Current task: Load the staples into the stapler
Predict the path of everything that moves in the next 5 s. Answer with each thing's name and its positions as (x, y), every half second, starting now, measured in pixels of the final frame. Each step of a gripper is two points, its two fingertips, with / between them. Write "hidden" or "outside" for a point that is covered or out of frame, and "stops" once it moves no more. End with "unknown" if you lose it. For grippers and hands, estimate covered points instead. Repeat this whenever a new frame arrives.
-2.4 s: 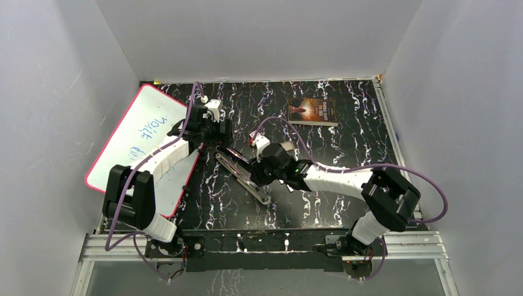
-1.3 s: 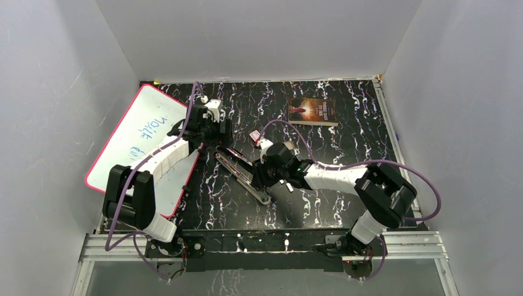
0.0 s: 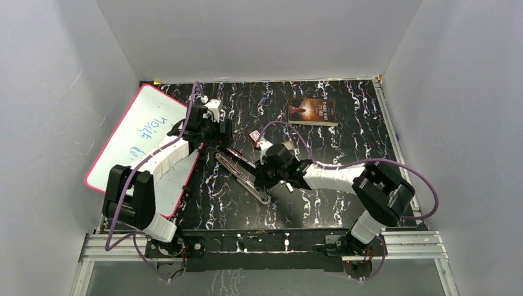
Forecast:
robot's left gripper: (213, 137)/(233, 141) (213, 137)/(233, 141) (213, 136)/(233, 139) (215, 127)/(236, 130) stops

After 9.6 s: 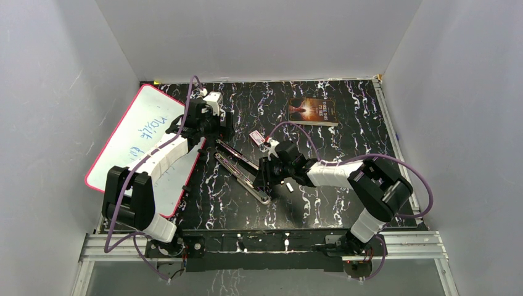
robot's right gripper: (253, 184)/(259, 183) (253, 185)/(257, 184) (253, 184)/(255, 184) (254, 183)/(255, 183) (254, 180)/(256, 179) (236, 199)/(237, 197) (230, 207)/(231, 205) (223, 210)/(224, 205) (223, 212)/(225, 204) (231, 212)/(233, 204) (232, 212)/(234, 203)

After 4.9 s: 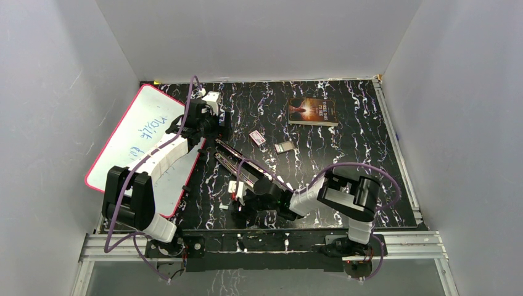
silver staple strip: (224, 207) (224, 207) (224, 207) (222, 208) (222, 208) (224, 205) (235, 192) (246, 179) (252, 172) (254, 173) (252, 178)
robot's right gripper: (231, 212)/(232, 203) (227, 212)/(228, 204) (225, 211)/(226, 205) (225, 210)/(225, 206) (225, 209)/(225, 207) (225, 206)/(225, 204) (240, 172)/(242, 170) (254, 175)/(256, 173) (252, 177)/(253, 176) stops

